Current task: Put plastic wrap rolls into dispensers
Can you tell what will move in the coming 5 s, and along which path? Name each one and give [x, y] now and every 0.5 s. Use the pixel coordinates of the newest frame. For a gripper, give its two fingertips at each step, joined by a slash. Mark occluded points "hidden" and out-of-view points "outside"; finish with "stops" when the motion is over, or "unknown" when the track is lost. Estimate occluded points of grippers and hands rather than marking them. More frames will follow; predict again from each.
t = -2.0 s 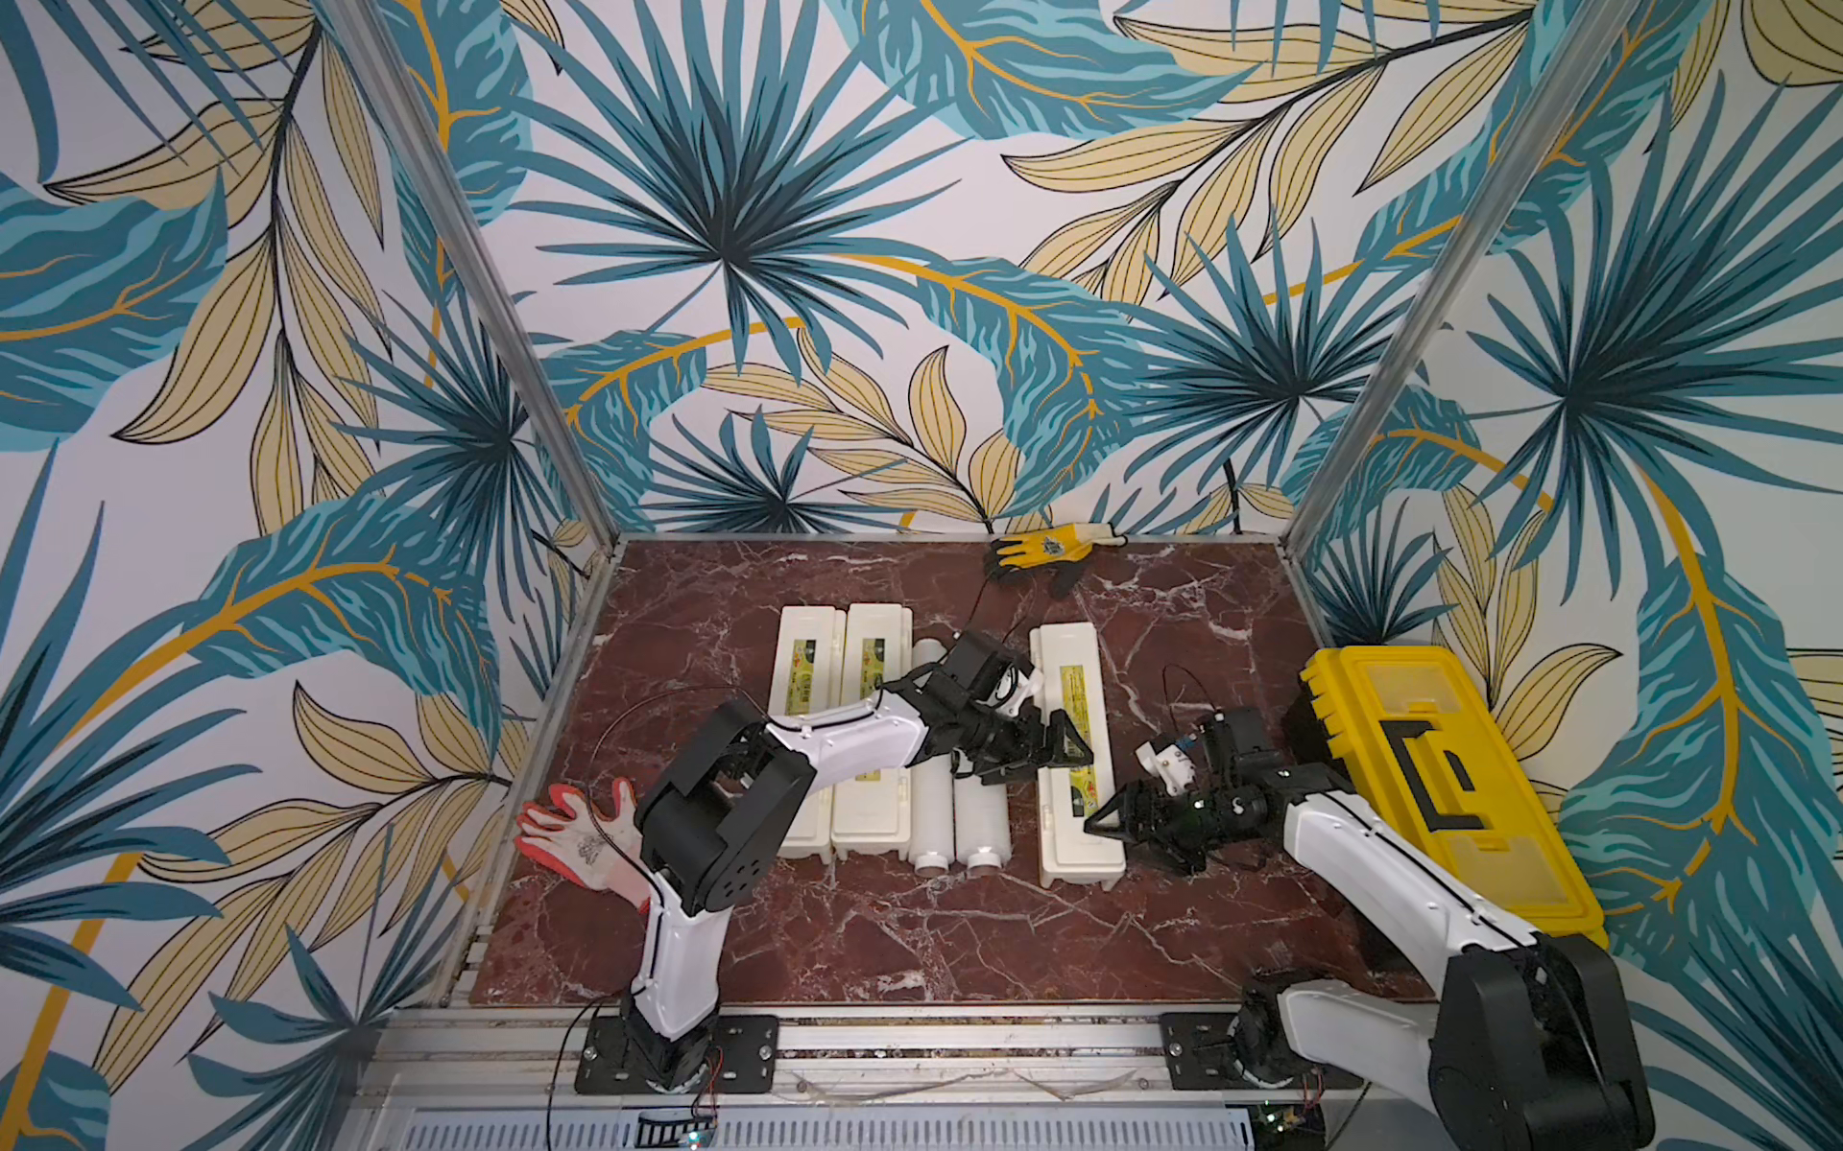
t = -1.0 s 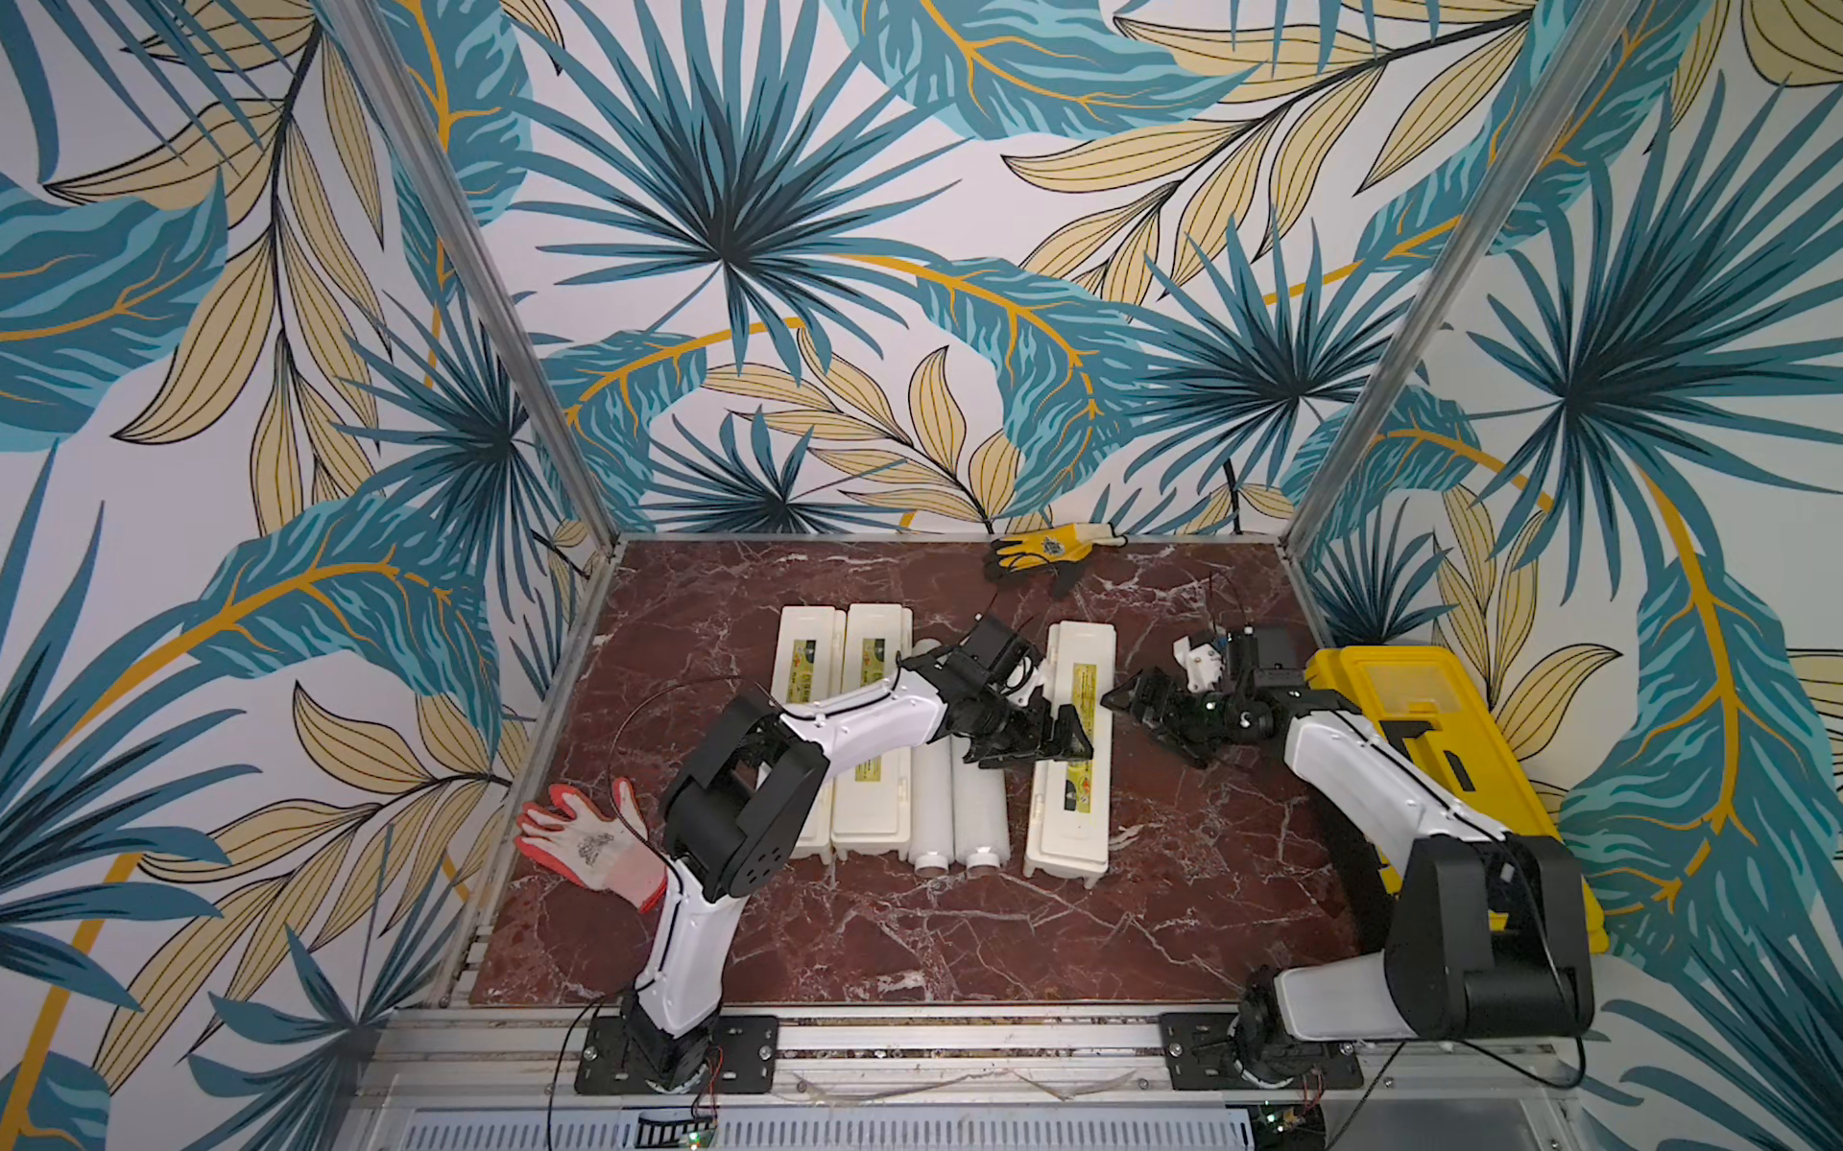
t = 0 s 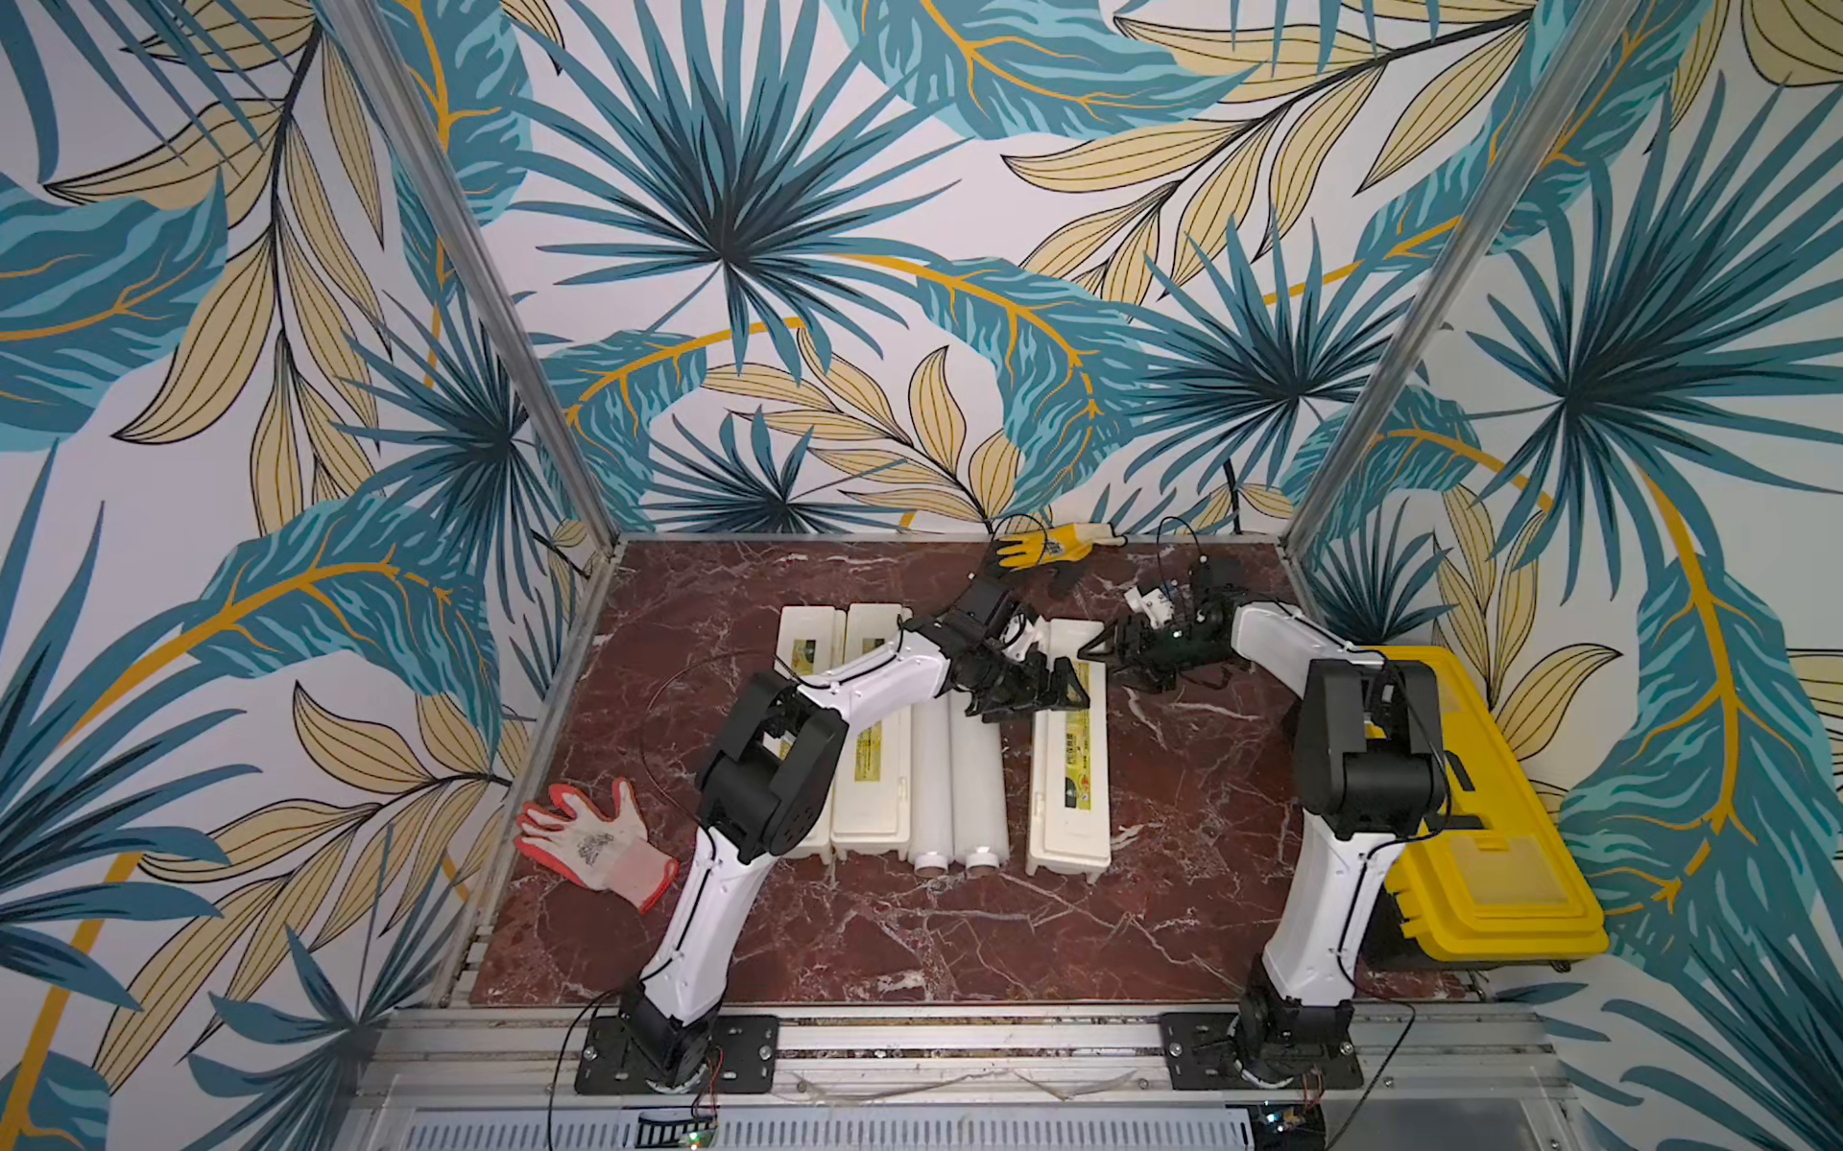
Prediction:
robot's left gripper: [1034, 713]/[1086, 702] [1038, 681]/[1081, 664] [1034, 687]/[1080, 673] [1031, 691]/[1080, 678] [1031, 695]/[1082, 682] [1019, 691]/[1086, 692] [1056, 704]/[1125, 723] [1041, 711]/[1107, 733] [1053, 712]/[1106, 721] [1054, 716]/[1120, 731] [1053, 727]/[1112, 741]
robot's right gripper: [1080, 657]/[1101, 677] [1080, 658]/[1097, 674] [1067, 657]/[1098, 678] [1075, 630]/[1103, 649] [1083, 640]/[1102, 648] [1122, 596]/[1169, 615] [1157, 671]/[1215, 699] [1167, 695]/[1226, 724] [1158, 701]/[1215, 730] [1156, 705]/[1210, 735] [1183, 714]/[1234, 746]

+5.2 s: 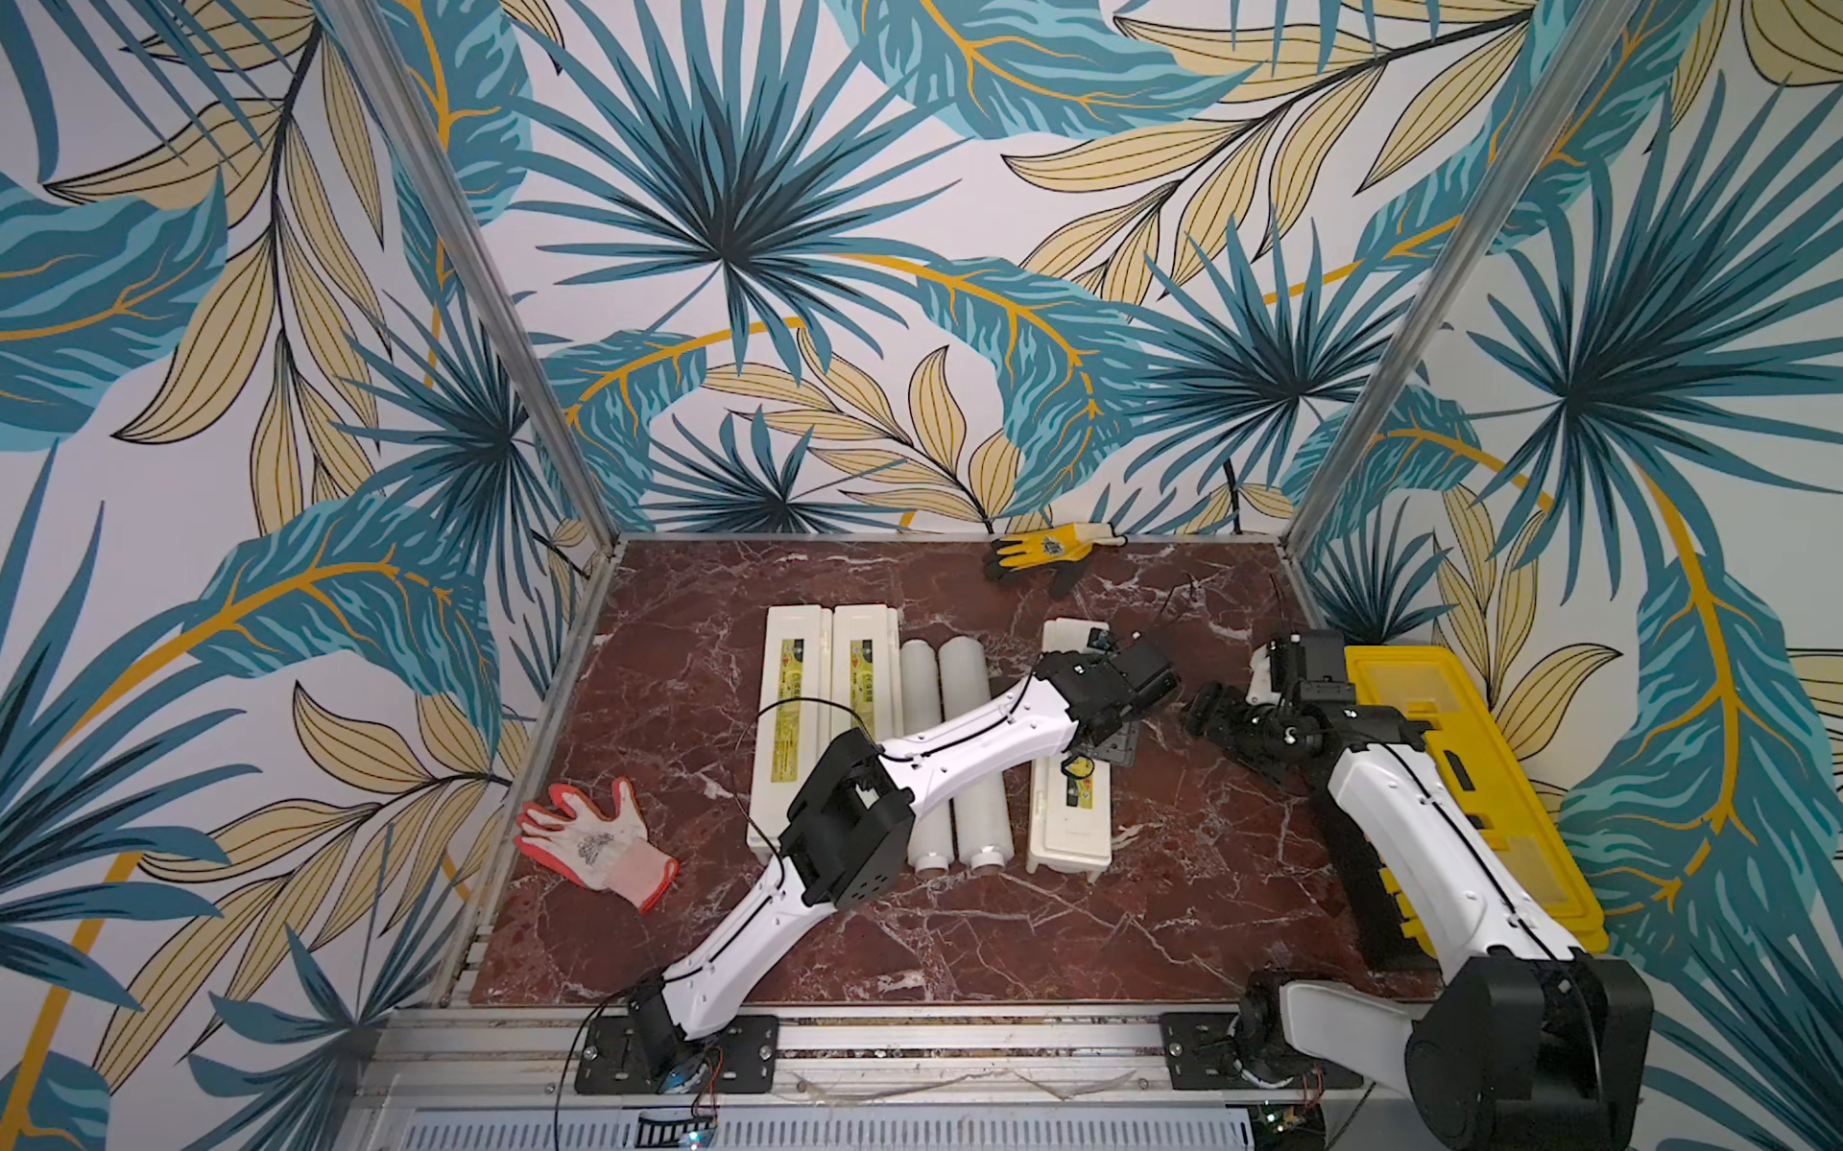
cream dispenser with hinged lid: [1071, 745] [1071, 745] [1068, 741] [1064, 734] [1059, 727] [1052, 726] [1032, 728] [1028, 728] [1031, 727] [1070, 725] [1151, 725]
robot's left gripper: [1050, 726]/[1111, 740] [1053, 725]/[1110, 732] [1052, 722]/[1107, 719] [1047, 716]/[1097, 706] [1031, 687]/[1098, 674] [992, 643]/[1061, 634] [944, 635]/[1016, 626] [899, 656]/[970, 645] [882, 667]/[952, 655] [874, 670]/[942, 656] [854, 671]/[921, 653]
robot's right gripper: [1181, 715]/[1232, 746] [1155, 721]/[1202, 750] [1115, 714]/[1151, 738] [1077, 719]/[1113, 740] [1082, 713]/[1123, 730] [1067, 673]/[1110, 688] [1057, 671]/[1106, 679] [1087, 704]/[1121, 710] [1082, 702]/[1113, 707] [1129, 698]/[1152, 700] [1198, 703]/[1228, 704]

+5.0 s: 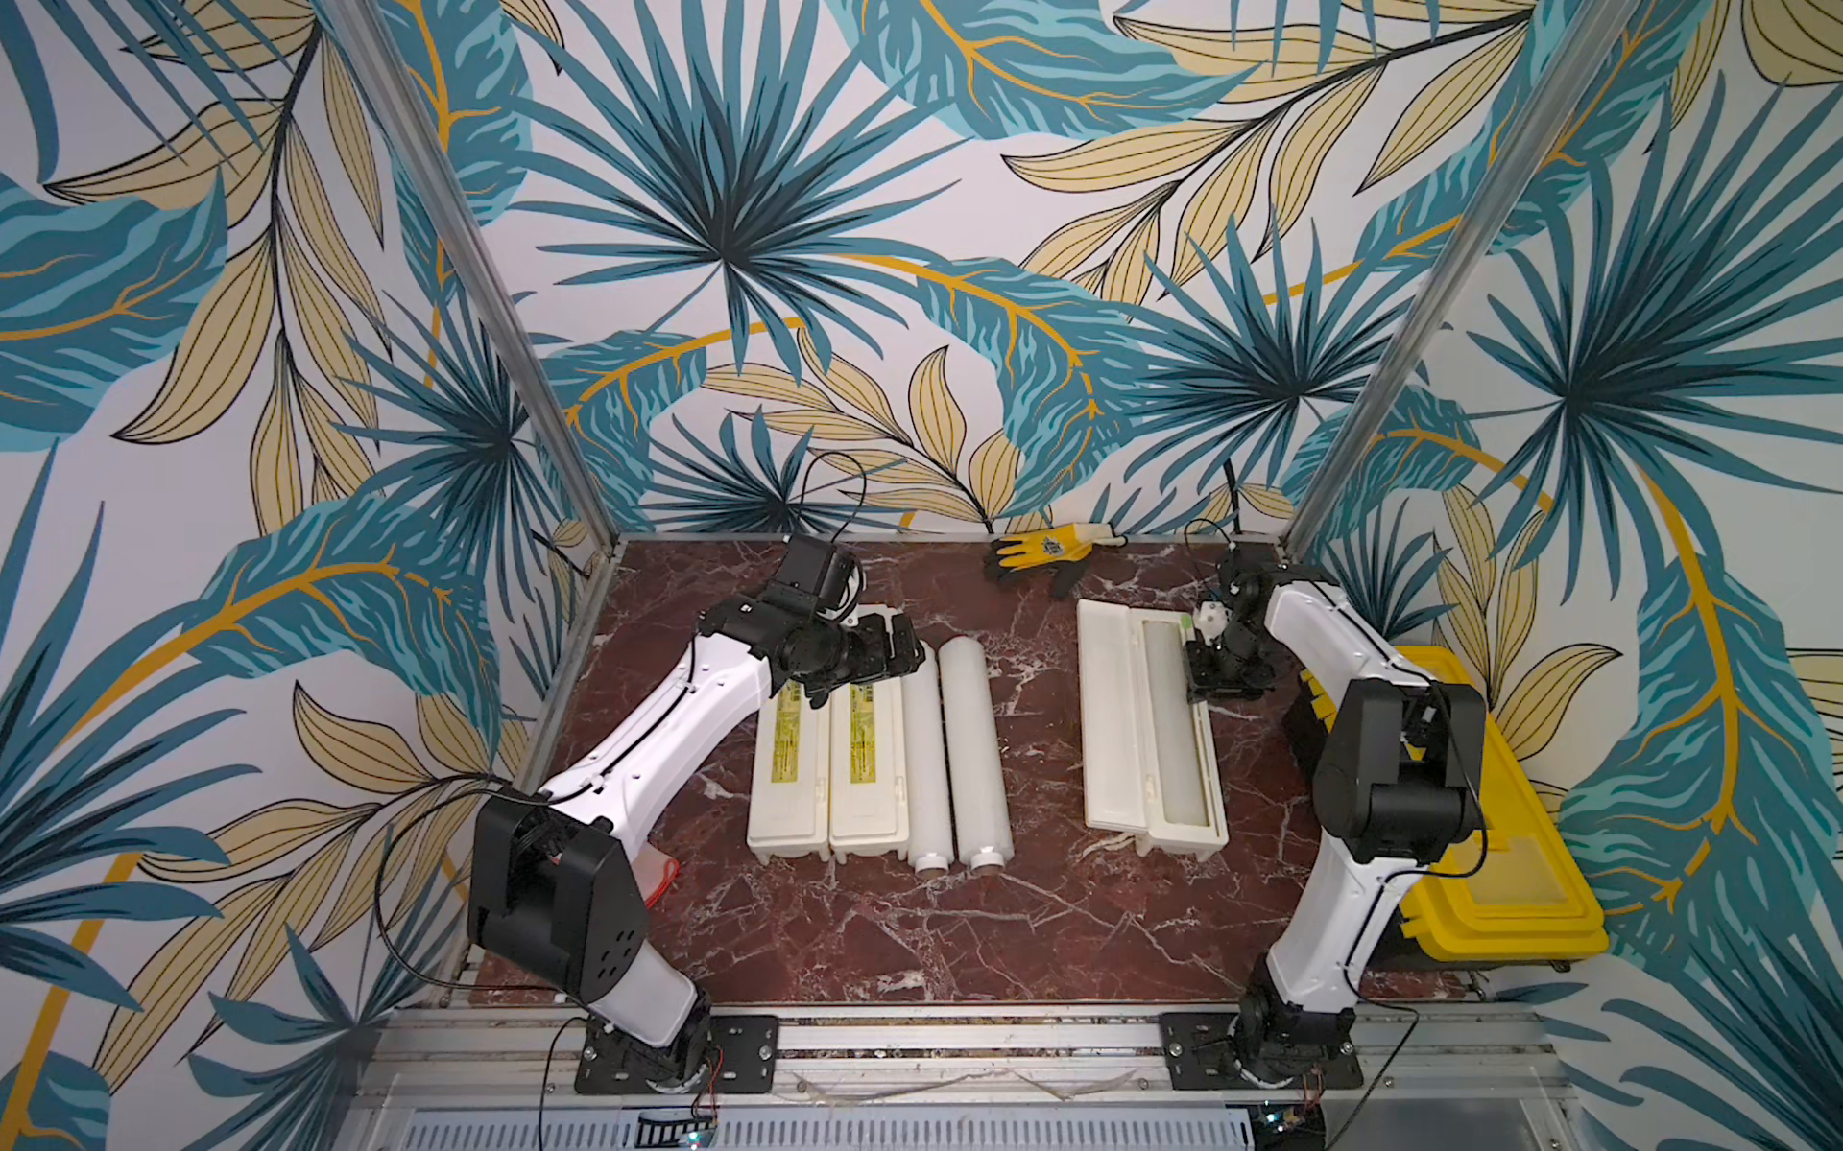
cream dispenser base: [867, 731] [867, 731] [867, 731] [867, 731] [869, 731] [883, 736] [930, 758] [965, 754] [967, 735] [962, 726] [965, 714]
cream dispenser lid with yellow label: [867, 725] [867, 725] [867, 725] [867, 725] [869, 725] [883, 730] [931, 753] [968, 747] [969, 726] [962, 718] [967, 705]
white plastic wrap roll: [924, 754] [924, 754] [924, 754] [924, 754] [927, 754] [940, 754] [986, 752] [1046, 745] [1068, 742] stops
white plastic wrap roll: [973, 751] [973, 751] [973, 751] [973, 751] [975, 751] [986, 750] [1034, 746] [1094, 741] [1117, 740] stops
robot's left gripper: [855, 672]/[923, 654] [822, 668]/[889, 649] [814, 687]/[883, 672] [721, 687]/[789, 659] [696, 709]/[764, 679] [700, 711]/[767, 682] [705, 710]/[771, 681] stops
robot's right gripper: [1193, 702]/[1221, 703] [1205, 686]/[1269, 694] [1026, 671]/[1095, 674] [865, 669]/[934, 667] [821, 707]/[893, 696] [846, 727]/[915, 714] [905, 761]/[969, 747] [929, 768]/[997, 744] [924, 728]/[991, 712] [915, 702]/[982, 690] [916, 686]/[980, 674]

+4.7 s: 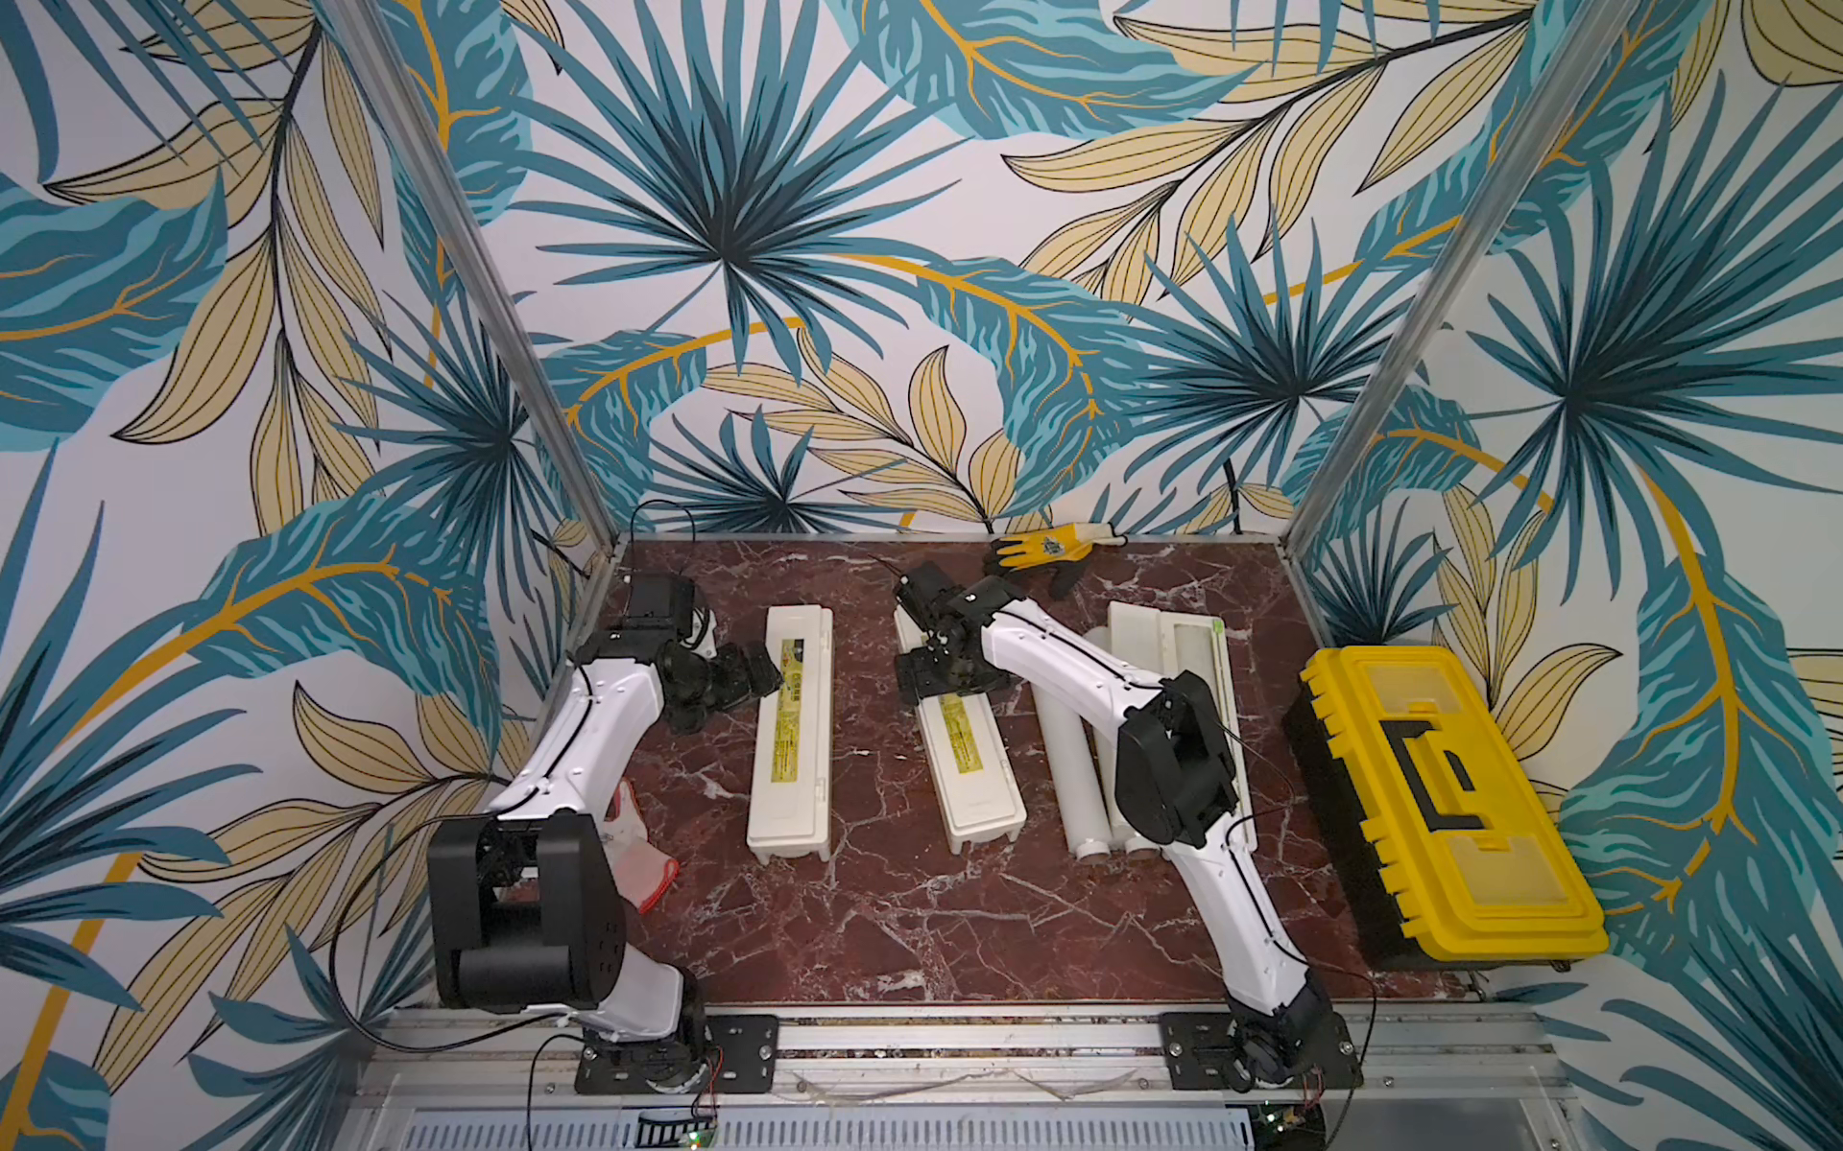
cream dispenser base: [959, 722] [970, 706] [982, 691] [966, 670] [954, 660] [941, 652] [934, 653] [937, 668] [940, 682] [942, 709] [940, 733]
cream dispenser lid with yellow label: [959, 714] [975, 698] [991, 682] [987, 660] [979, 646] [970, 642] [965, 647] [968, 660] [970, 674] [969, 702] [968, 727]
robot's left gripper: [716, 710]/[779, 679] [720, 710]/[784, 679] [773, 609]/[825, 586] [861, 605]/[889, 597] [897, 598]/[913, 599] [899, 572]/[918, 573] [910, 568]/[928, 567] [912, 581]/[939, 574] [910, 602]/[950, 586] [914, 664]/[950, 645] [912, 688]/[946, 672]
robot's right gripper: [913, 694]/[979, 682] [918, 685]/[975, 674] [941, 651]/[991, 649] [937, 631]/[967, 630] [932, 616]/[947, 619] [927, 611]/[936, 613] [927, 611]/[933, 614] [927, 616]/[937, 624] [928, 627]/[948, 639] [926, 671]/[957, 691] [927, 693]/[962, 713]

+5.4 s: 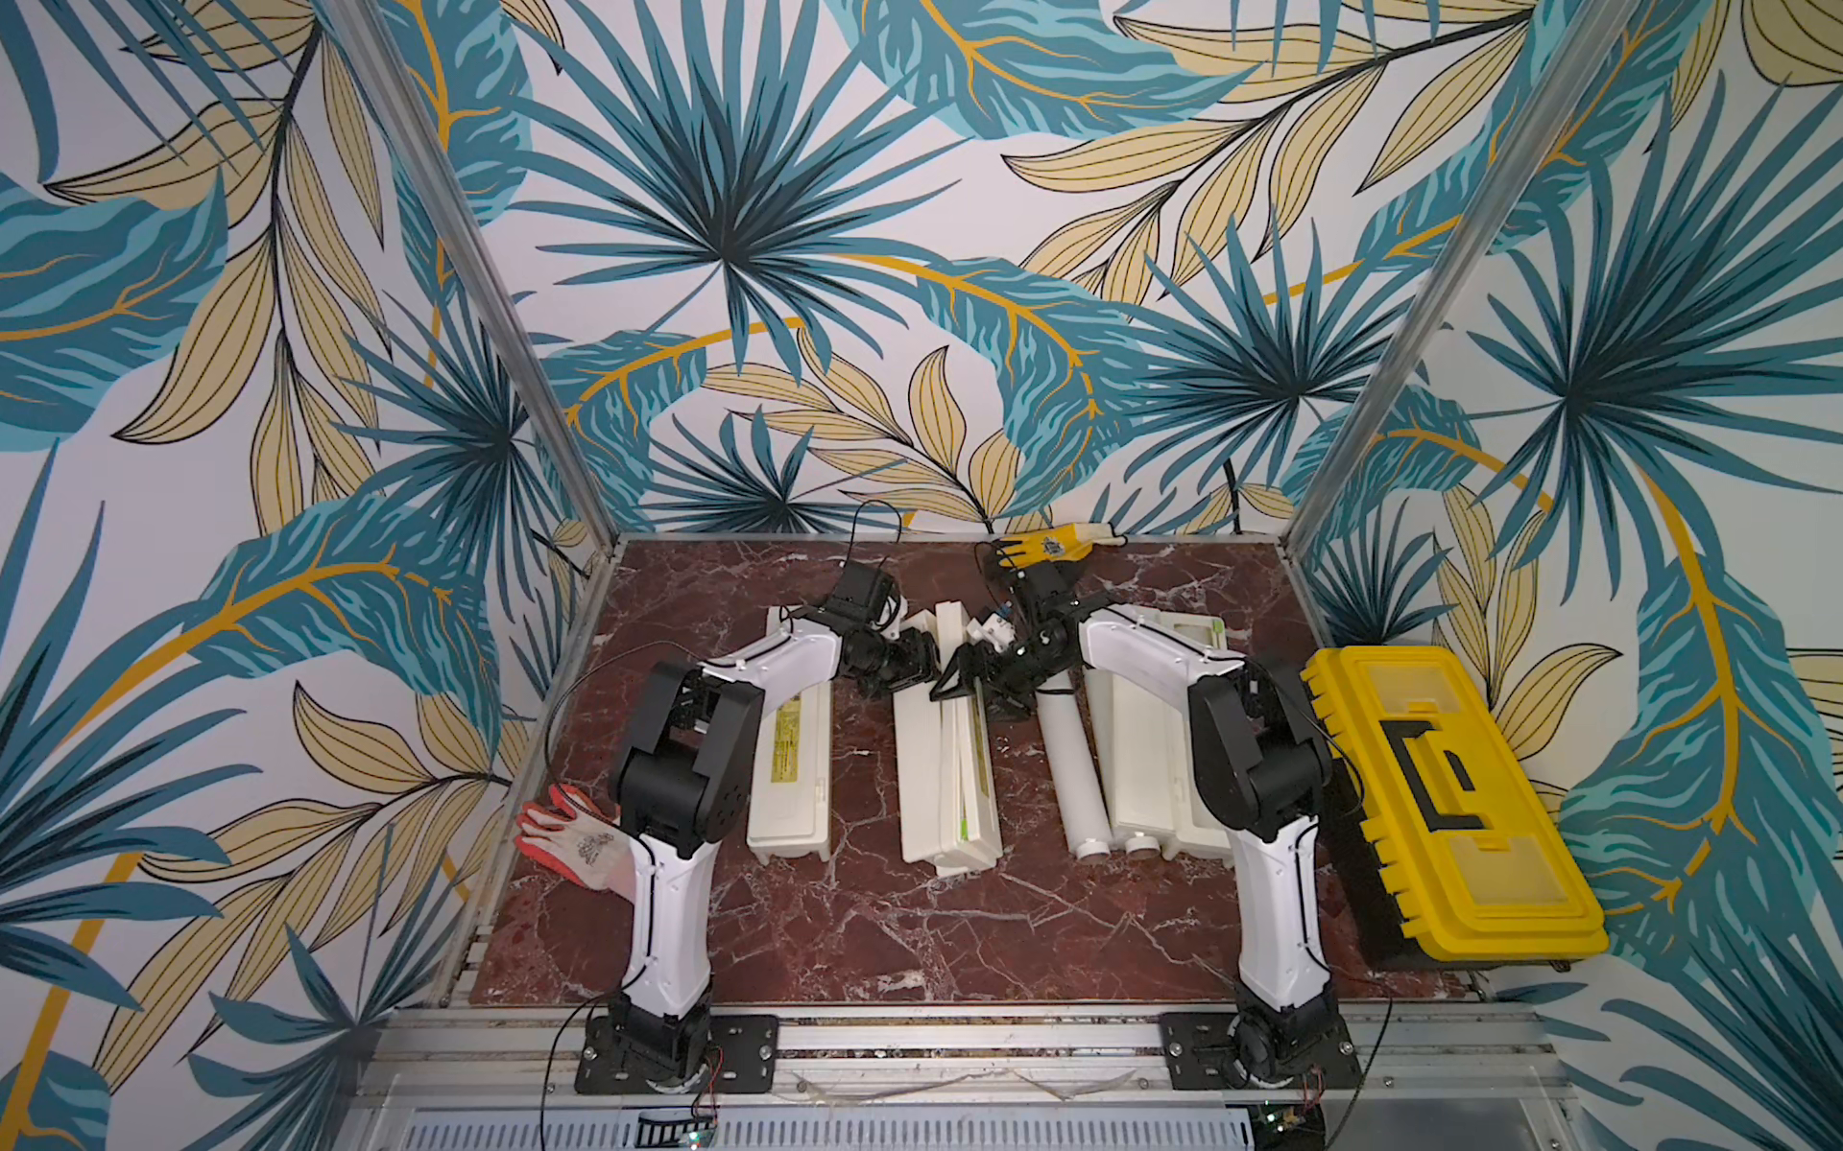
cream dispenser lid with yellow label: [968, 731] [975, 738] [989, 729] [1010, 736] [1010, 749] [1002, 757] [1002, 757] [1003, 757] [1013, 758] stops
robot's left gripper: [913, 687]/[949, 673] [914, 691]/[952, 677] [906, 688]/[943, 675] [903, 689]/[939, 675] [904, 692]/[938, 677] [902, 695]/[943, 676] [902, 696]/[941, 676] [898, 698]/[940, 675] [860, 688]/[915, 669] [849, 669]/[908, 652] [846, 676]/[903, 664]
robot's right gripper: [933, 695]/[970, 715] [945, 701]/[978, 722] [959, 682]/[990, 699] [990, 701]/[1030, 712] [977, 711]/[1035, 718] [975, 698]/[1037, 706] [930, 720]/[965, 726] [941, 732]/[943, 733] [952, 729]/[954, 729] [939, 724]/[988, 729] [1020, 687]/[1074, 690]

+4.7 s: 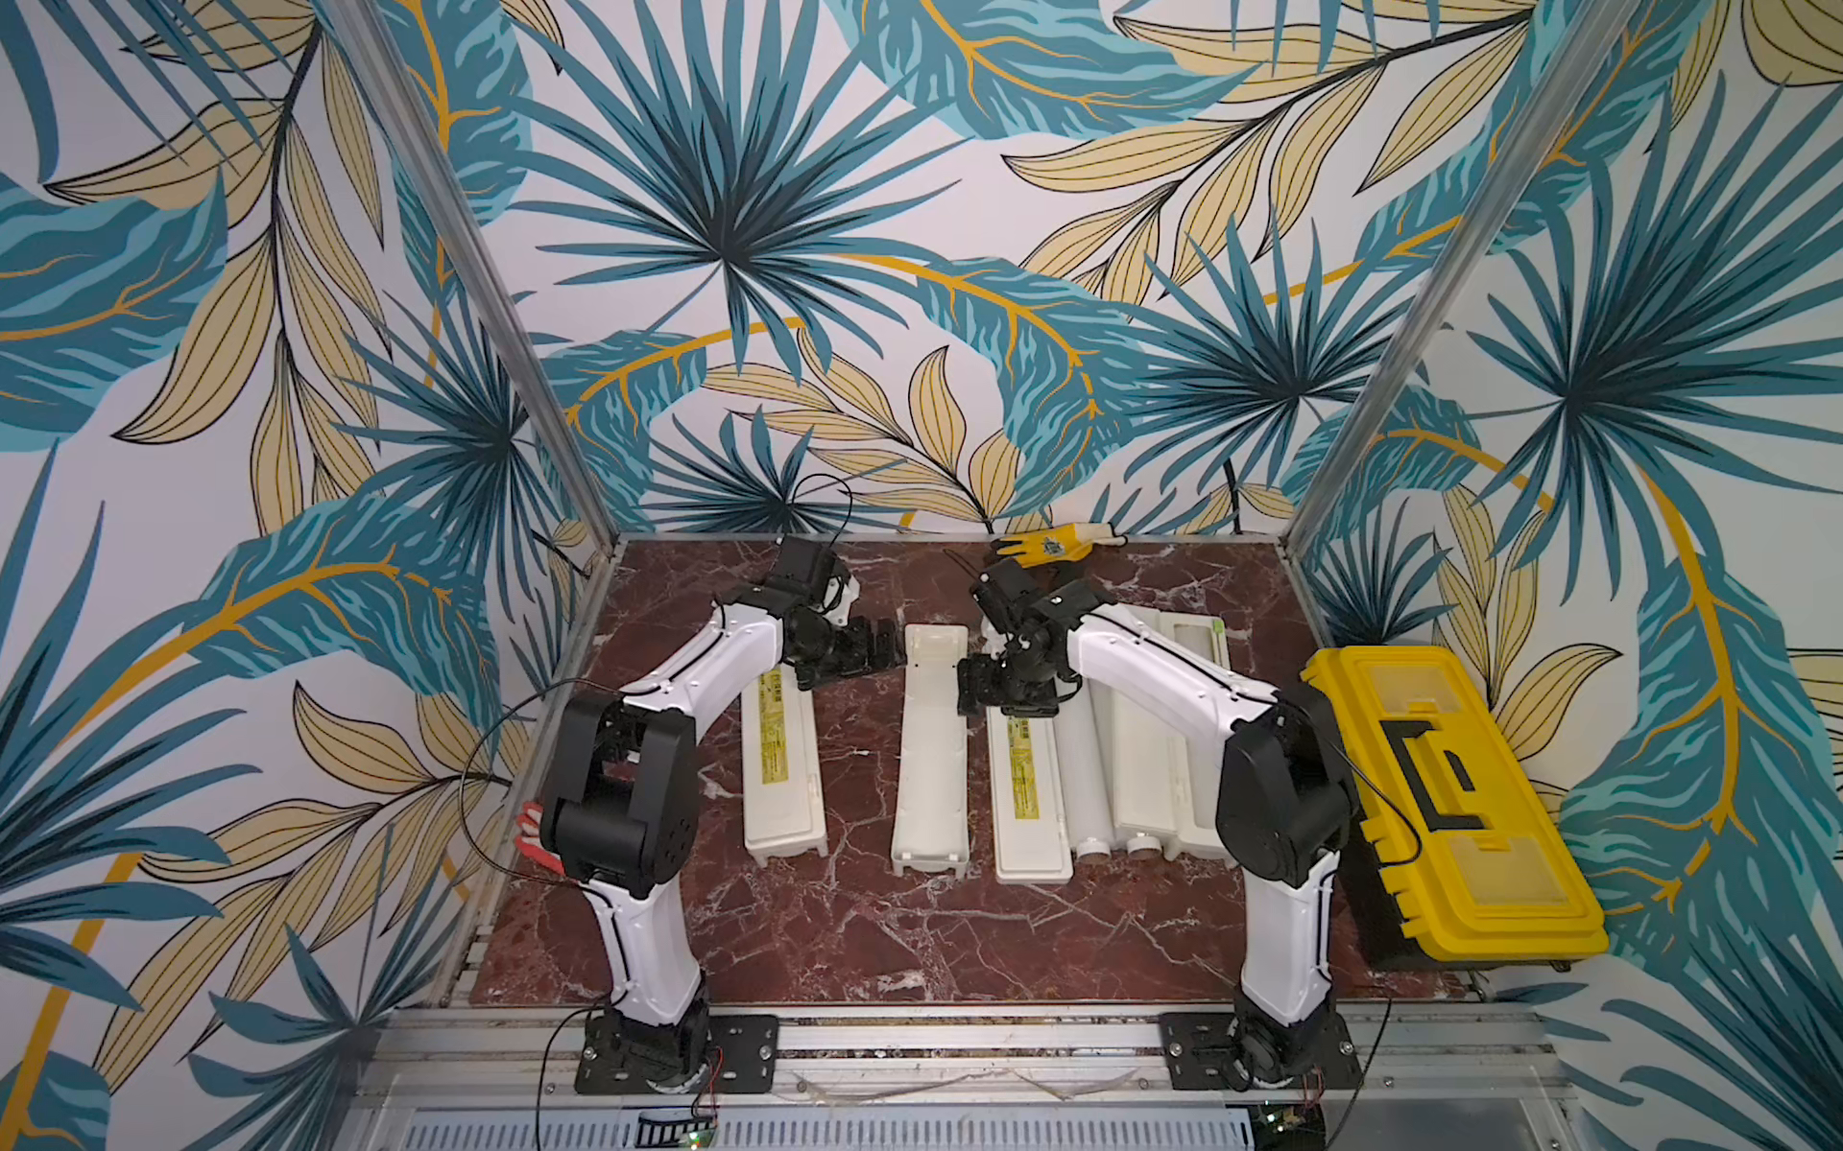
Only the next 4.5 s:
white plastic wrap roll: [1074, 742] [1076, 742] [1077, 742] [1075, 739] [1075, 735] [1078, 730] [1077, 705] [1028, 707] [979, 710] [959, 721]
robot's left gripper: [845, 673]/[905, 659] [850, 678]/[904, 666] [853, 682]/[905, 670] [853, 687]/[905, 674] [870, 706]/[920, 695] [873, 722]/[922, 707] [898, 740]/[942, 717] [924, 765]/[970, 742] [844, 688]/[900, 665] [803, 683]/[860, 659]
robot's right gripper: [961, 710]/[1014, 711] [1058, 702]/[1103, 706] [1055, 724]/[1094, 725] [1050, 727]/[1088, 727] [1053, 723]/[1093, 723] [1053, 723]/[1090, 724] [1050, 679]/[1089, 686] [1040, 675]/[1079, 682] [954, 670]/[993, 672] [932, 699]/[970, 701]

